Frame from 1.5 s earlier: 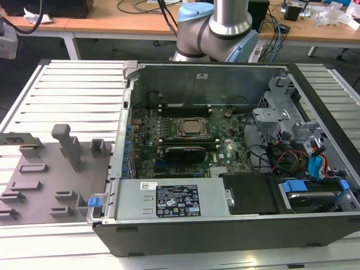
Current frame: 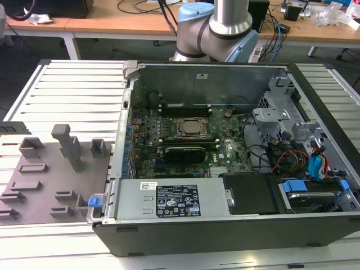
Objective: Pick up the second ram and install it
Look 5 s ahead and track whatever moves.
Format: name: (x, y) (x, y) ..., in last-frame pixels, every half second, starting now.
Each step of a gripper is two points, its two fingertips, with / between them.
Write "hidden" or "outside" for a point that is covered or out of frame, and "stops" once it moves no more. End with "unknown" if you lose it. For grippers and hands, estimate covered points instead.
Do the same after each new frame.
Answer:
green RAM stick: (9, 128) (8, 123) (8, 117) (7, 111) (5, 106) (4, 99) (3, 94) (2, 89) hidden hidden hidden

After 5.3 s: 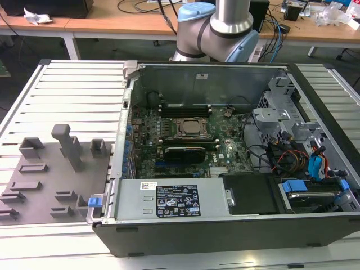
green RAM stick: (3, 69) (12, 65) (22, 61) (49, 59) (78, 57) (103, 56) (130, 55) (157, 54) (178, 53) (204, 53) (210, 53)
gripper: outside outside outside (28, 90)/(27, 92) (56, 86)/(55, 88) (89, 81)/(88, 83) (119, 77)/(118, 79) (140, 74)/(140, 76) (162, 72)/(162, 74) (186, 69)/(186, 71) (201, 68)/(201, 69)

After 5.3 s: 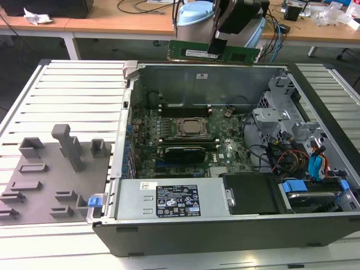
green RAM stick: (213, 53) (215, 54) (216, 56) (218, 58) (219, 60) (220, 63) (221, 66) (222, 71) (223, 76) (223, 79) (224, 82)
gripper: (200, 66)/(201, 67) (200, 62)/(201, 64) (203, 62)/(203, 63) (206, 65)/(206, 67) (209, 70)/(209, 72) (210, 74)/(211, 76) (211, 77)/(212, 78) (213, 80)/(213, 81) (214, 85)/(215, 86) (216, 89)/(216, 90) (217, 92)/(217, 93)

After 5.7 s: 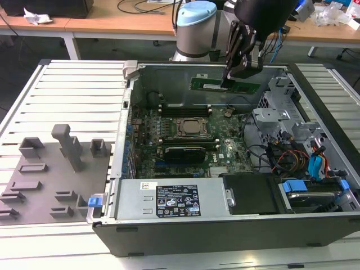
green RAM stick: (224, 86) (225, 90) (225, 93) (225, 96) (223, 98) (221, 100) (219, 102) (218, 103) (218, 106) (218, 108) (218, 110)
gripper: (218, 96)/(218, 98) (218, 99)/(219, 100) (219, 102)/(219, 104) (219, 105)/(220, 107) (218, 110)/(218, 111) (218, 110)/(218, 111) (215, 111)/(215, 112) (211, 114)/(211, 115) (210, 117)/(210, 118) (218, 117)/(219, 118) (218, 117)/(218, 119)

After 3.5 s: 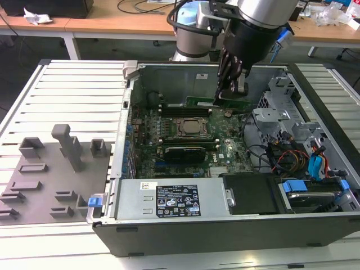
green RAM stick: (218, 103) (218, 106) (218, 108) (218, 110) (218, 112) (218, 113) (217, 115) (217, 118) (216, 121) (215, 123) (213, 124)
gripper: (211, 114)/(211, 115) (210, 117)/(210, 118) (218, 117)/(219, 118) (218, 117)/(218, 119) (213, 121)/(213, 122) (212, 123)/(212, 124) (212, 125)/(212, 127) (211, 128)/(211, 130) (211, 131)/(211, 132) (210, 134)/(211, 135) (210, 137)/(210, 138)

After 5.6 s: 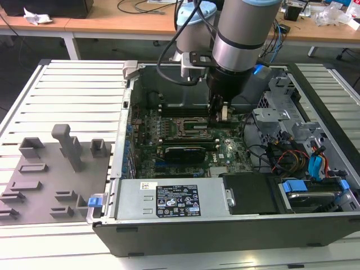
green RAM stick: (211, 126) (210, 126) (207, 126) (202, 128) (199, 130) (198, 131) (196, 133) (193, 136) (191, 137) stops
gripper: (207, 135)/(207, 136) (206, 135)/(206, 136) (201, 134)/(201, 135) (197, 136)/(198, 138) (194, 139)/(194, 140) (194, 140)/(194, 142) (192, 143)/(192, 144) (190, 145)/(190, 146) (186, 146)/(186, 147) stops

